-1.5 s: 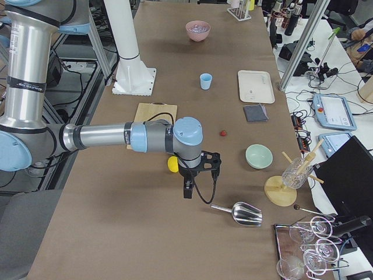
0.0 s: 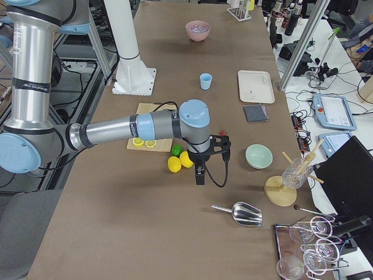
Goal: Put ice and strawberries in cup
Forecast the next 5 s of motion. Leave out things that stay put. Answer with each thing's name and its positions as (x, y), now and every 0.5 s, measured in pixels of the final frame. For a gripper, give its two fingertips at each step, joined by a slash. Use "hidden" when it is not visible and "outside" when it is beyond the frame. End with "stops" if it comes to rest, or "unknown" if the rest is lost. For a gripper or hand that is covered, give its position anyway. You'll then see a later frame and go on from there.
robot's left gripper: (202, 1)/(198, 5) outside/(205, 3) (210, 0)/(207, 4) (209, 8)/(207, 14) (204, 20)/(200, 25) (200, 25)/(196, 30) stops

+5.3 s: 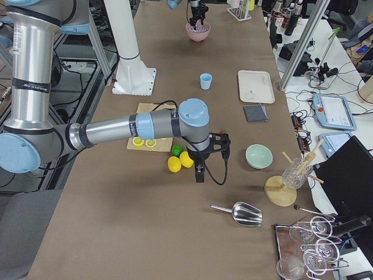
clear ice cube: (196, 30) (196, 30) (196, 30) (197, 30) (197, 29) (198, 28) (201, 25) (207, 21) (211, 26) (212, 40) (213, 54)
robot's left gripper: (201, 27)/(194, 31) (201, 27)/(194, 31) (201, 27)/(194, 32) (200, 28)/(193, 32) (199, 30)/(195, 33) (198, 29)/(194, 32) (200, 25)/(197, 27) (206, 21)/(203, 23) (215, 20)/(212, 21) (217, 34)/(216, 35) (213, 53)/(213, 54)

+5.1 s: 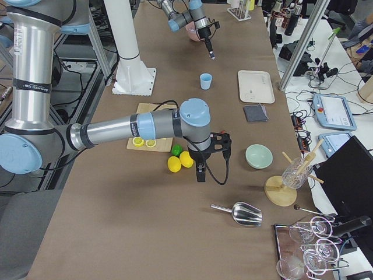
clear ice cube: (213, 58) (211, 63) (209, 69) (207, 74) hidden hidden hidden hidden hidden hidden hidden
robot's left gripper: (211, 57)/(212, 58) (208, 68)/(209, 69) (208, 73)/(209, 74) (207, 74)/(207, 76) (206, 73)/(206, 75) (204, 69)/(204, 73) (201, 60)/(200, 65) (203, 44)/(199, 51) (206, 26)/(202, 33) (204, 27)/(199, 32) (202, 29)/(197, 34)

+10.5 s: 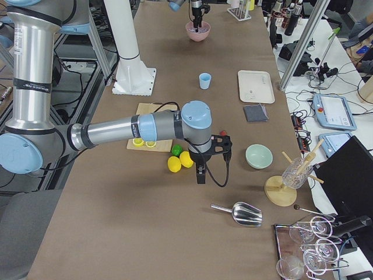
clear ice cube: (199, 32) (199, 32) (198, 32) (198, 30) (199, 29) (205, 27) (208, 35) (209, 47) (210, 60) hidden hidden
robot's left gripper: (199, 29)/(196, 33) (199, 31)/(196, 35) (198, 33)/(197, 35) (198, 33)/(197, 34) (198, 31)/(197, 32) (203, 28)/(202, 28) (211, 32)/(211, 32) (209, 48)/(209, 48) (208, 62)/(209, 62) (208, 72)/(209, 73) (206, 74)/(207, 75)

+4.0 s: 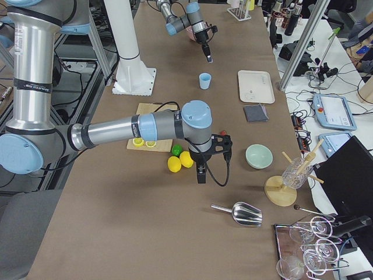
robot's left gripper: (209, 63)/(209, 64) (208, 73)/(209, 73) (206, 74)/(207, 75) (204, 69)/(205, 71) (202, 52)/(200, 57) (208, 19)/(203, 26) outside/(206, 2) outside stops
robot's right gripper: (203, 161)/(203, 181) (203, 161)/(203, 181) (203, 160)/(203, 180) (203, 160)/(203, 180) (209, 154)/(208, 173) (212, 148)/(212, 167) (214, 144)/(215, 163) (224, 125)/(224, 140) (227, 117)/(226, 130) (228, 123)/(228, 135) (224, 127)/(224, 137)

